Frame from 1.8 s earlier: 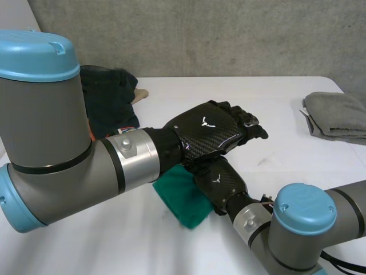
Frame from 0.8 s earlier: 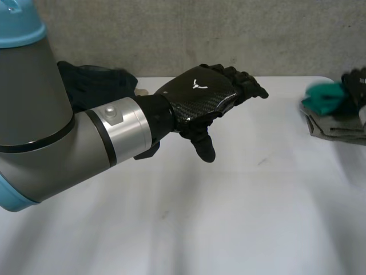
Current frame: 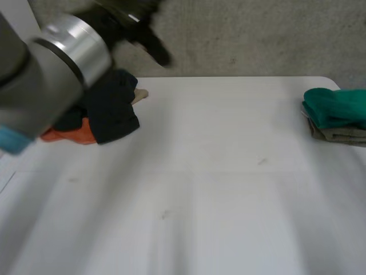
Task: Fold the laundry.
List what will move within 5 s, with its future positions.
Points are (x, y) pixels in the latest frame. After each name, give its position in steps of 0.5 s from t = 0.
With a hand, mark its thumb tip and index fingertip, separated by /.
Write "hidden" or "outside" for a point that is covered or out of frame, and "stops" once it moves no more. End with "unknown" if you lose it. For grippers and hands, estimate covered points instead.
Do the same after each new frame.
dark navy shorts: (97, 102) (97, 102) (106, 72) (190, 185) (210, 213) (209, 212) (209, 212) (209, 212) (209, 212) (207, 211) (197, 198)
left robot hand: (167, 62)/(186, 0) (97, 98)/(102, 64) (105, 43)/(110, 20) (173, 122)/(199, 78) (145, 172)/(172, 128) (121, 180)/(141, 152) (119, 100)/(132, 66) (113, 174)/(136, 146) (126, 160)/(146, 130) (128, 155)/(146, 128) (147, 133)/(159, 106)
right robot hand: outside (276, 183)/(249, 133) (291, 174)/(268, 122) (305, 161)/(283, 109) (284, 190)/(259, 139) (269, 211)/(242, 162) (276, 198)/(244, 152) (273, 203)/(243, 156) (275, 200)/(244, 153) (277, 197)/(245, 152) (281, 193)/(253, 148)

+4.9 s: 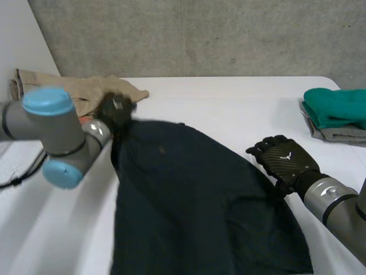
dark navy shorts: (200, 207) (184, 162) (196, 174) (194, 172) (196, 120) (201, 119) (210, 192) (211, 92) (207, 94) (212, 172) (224, 56)
left robot hand: (123, 135)/(134, 109) (243, 126)/(255, 96) (146, 120)/(174, 66) (168, 135)/(181, 116) (141, 103)/(151, 79) (129, 117)/(138, 93) (140, 201)/(152, 183) (151, 68)/(161, 42) (136, 95)/(150, 68) (117, 155)/(138, 123) outside
right robot hand: (278, 195)/(248, 151) (295, 187)/(276, 136) (284, 187)/(268, 128) (260, 184)/(252, 158) (257, 128)/(247, 104) (260, 126)/(249, 105) (273, 205)/(261, 190) (280, 62)/(270, 38) (281, 89)/(269, 65) (297, 139)/(281, 119) outside

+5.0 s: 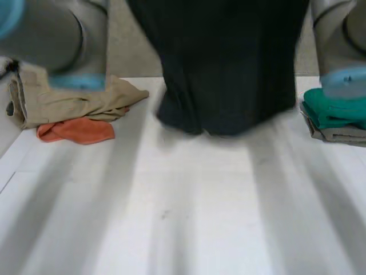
dark navy shorts: (224, 56) (192, 97) (203, 136) (213, 162) (214, 149) (222, 154) (229, 160) (232, 162) (230, 161) (229, 162) (228, 162)
left robot hand: outside (133, 97)/(142, 72) (151, 116)/(163, 91) (168, 124)/(182, 99) (177, 98)/(191, 62) (171, 98)/(186, 50) (165, 98)/(182, 39) (177, 119)/(195, 61) (210, 161)/(230, 115) (217, 152)/(254, 92) (215, 160)/(273, 99)
right robot hand: outside (245, 96)/(233, 73) (257, 128)/(245, 108) (265, 146)/(255, 127) (261, 118)/(255, 90) (249, 127)/(235, 92) (237, 135)/(215, 94) (245, 147)/(224, 101) (272, 166)/(261, 119) (258, 190)/(240, 141) (243, 199)/(233, 162)

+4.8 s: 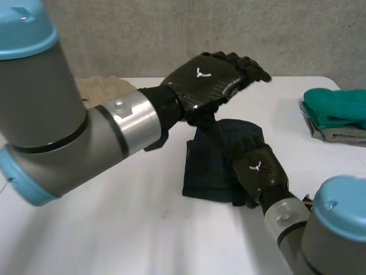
dark navy shorts: (228, 162) (228, 149) (276, 121) (341, 95) stops
khaki shorts: (71, 98) (71, 98) (71, 98) (71, 98) (71, 98) (71, 98) (71, 96) (143, 83) (185, 159) (194, 176) (205, 149)
left robot hand: (221, 146)/(269, 79) (215, 158)/(272, 91) (214, 147)/(268, 73) (214, 135)/(264, 58) (188, 120)/(230, 50) (81, 53)/(84, 11) (82, 101)/(77, 66) (150, 57)/(163, 23) (132, 108)/(153, 47) (135, 137)/(150, 102) (146, 136)/(156, 114)
right robot hand: (250, 205)/(228, 154) (247, 172)/(236, 135) outside outside outside (323, 71)/(322, 18) (298, 143)/(278, 93) (308, 150)/(289, 98) (277, 183)/(253, 128) (228, 224)/(204, 184) (243, 158)/(225, 128)

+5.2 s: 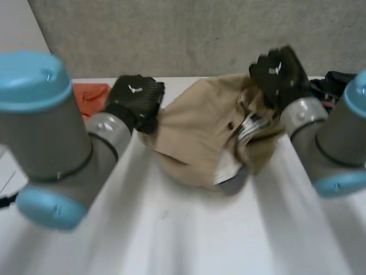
khaki shorts: (213, 132) (218, 142) (223, 153) (213, 144) (203, 135) (180, 32) (197, 126) (204, 165) (211, 159) (213, 156) (254, 167)
left robot hand: (151, 130)/(160, 106) (145, 169)/(157, 134) (140, 207)/(154, 163) (128, 142)/(139, 106) (116, 77)/(124, 49) outside (118, 158)/(133, 132) (136, 148)/(149, 124) (164, 107)/(178, 72) (161, 124)/(180, 72) (156, 127)/(176, 70)
right robot hand: (266, 103)/(253, 74) (281, 151)/(262, 112) (296, 198)/(272, 149) (302, 136)/(283, 100) (309, 74)/(295, 52) outside (261, 152)/(248, 129) (276, 171)/(257, 148) (275, 132)/(269, 104) (278, 183)/(267, 140) (344, 170)/(332, 142)

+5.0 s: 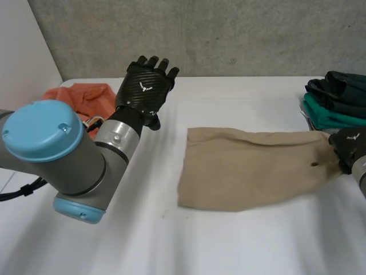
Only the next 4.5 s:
dark navy shorts: (341, 94) (341, 94) (341, 94) (341, 94) (341, 94) (341, 96) (341, 98) (340, 101) stops
khaki shorts: (254, 167) (223, 175) (223, 175) (223, 175) (223, 175) (247, 158) (286, 130) (325, 103) (343, 89) (342, 91)
left robot hand: (156, 127)/(176, 70) (153, 119)/(173, 57) (184, 168)/(198, 116) (190, 163)/(204, 109) (208, 144)/(250, 82) (222, 143)/(280, 76) (220, 141)/(276, 73) (218, 140)/(272, 70) (218, 142)/(271, 71) (210, 50)/(255, 12)
right robot hand: (344, 170)/(332, 142) (212, 196)/(168, 152) (240, 180)/(213, 135) (261, 166)/(238, 119) (248, 199)/(223, 147) (261, 200)/(239, 153) (304, 159)/(287, 125) (346, 118)/(336, 96) outside outside

